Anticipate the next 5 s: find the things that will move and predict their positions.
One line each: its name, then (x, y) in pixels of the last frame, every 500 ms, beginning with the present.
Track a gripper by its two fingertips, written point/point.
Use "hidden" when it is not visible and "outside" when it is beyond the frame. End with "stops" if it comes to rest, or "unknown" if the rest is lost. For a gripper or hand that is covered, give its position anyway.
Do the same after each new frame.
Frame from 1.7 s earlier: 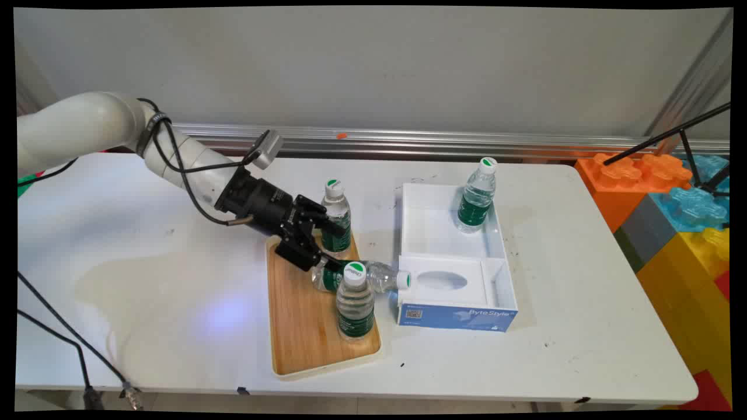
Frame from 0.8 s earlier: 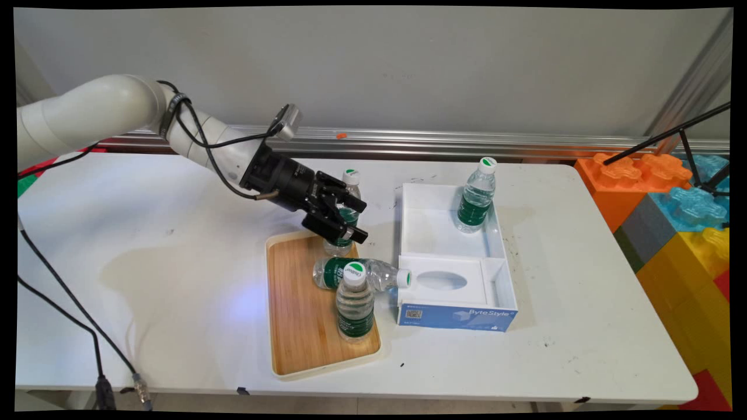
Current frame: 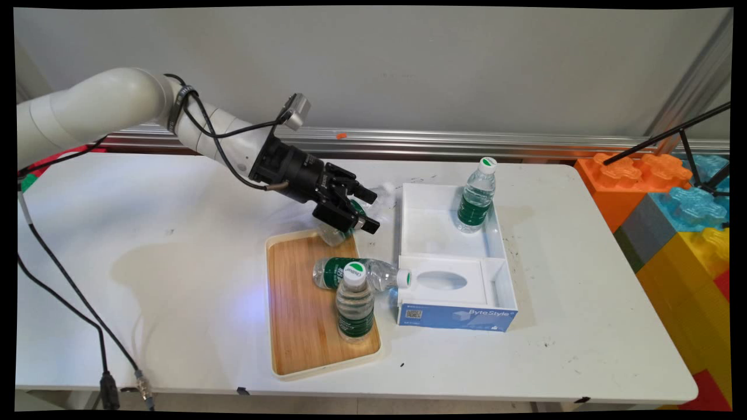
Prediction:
black robot gripper: (377, 229)/(375, 198) (378, 229)/(375, 199) (380, 228)/(377, 199) (395, 224)/(389, 196) (417, 214)/(408, 187) (437, 205)/(426, 180) (454, 200)/(441, 175) (463, 201)/(450, 176) (472, 201)/(459, 177) (478, 202)/(466, 177) (483, 201)/(472, 178)

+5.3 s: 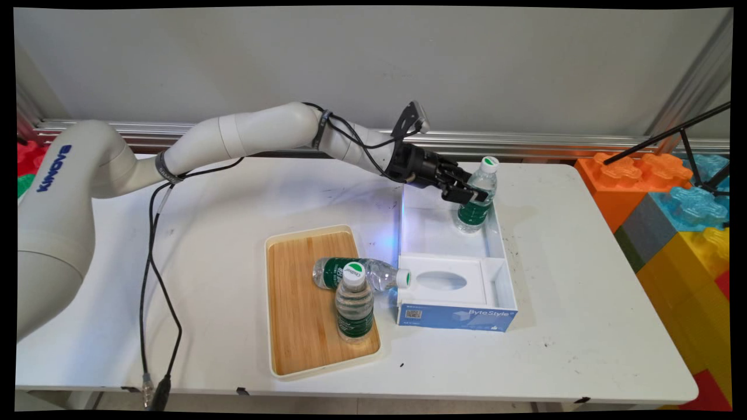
water bottle with green label: (477, 197) (480, 197) (480, 198) (480, 192) (478, 184) (471, 174) (453, 169) (429, 172) (402, 178) (373, 190) (347, 196)
black robot gripper: (486, 197)/(476, 182) (488, 196)/(480, 183) (488, 197)/(480, 184) (488, 190)/(479, 176) (485, 181)/(476, 167) (477, 170)/(469, 155) (460, 165)/(454, 149) (434, 168)/(431, 152) (406, 174)/(404, 157) (376, 187)/(377, 169) (348, 194)/(350, 176)

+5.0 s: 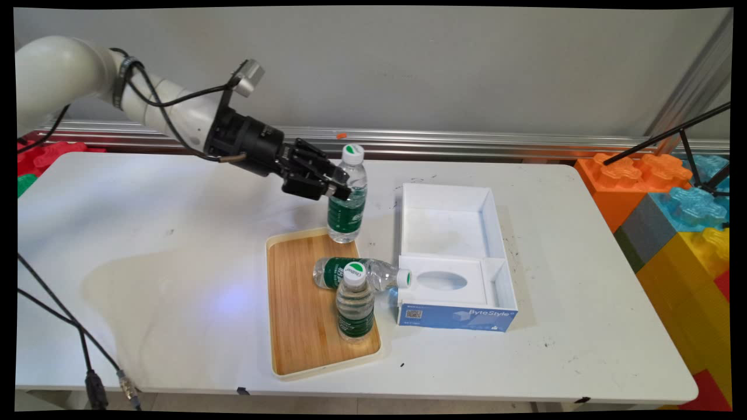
water bottle with green label: (347, 196) (326, 201) (307, 207) (295, 208) (285, 216) (279, 224) (281, 228) (281, 232) (282, 234) (286, 234) (288, 234)
black robot gripper: (348, 194)/(350, 176) (326, 200)/(329, 183) (308, 205)/(312, 188) (296, 207)/(299, 190) (285, 214)/(289, 196) (281, 222)/(284, 204) (282, 227)/(285, 208) (282, 231)/(283, 213) (282, 234)/(283, 216) (287, 234)/(288, 216) (289, 234)/(291, 216)

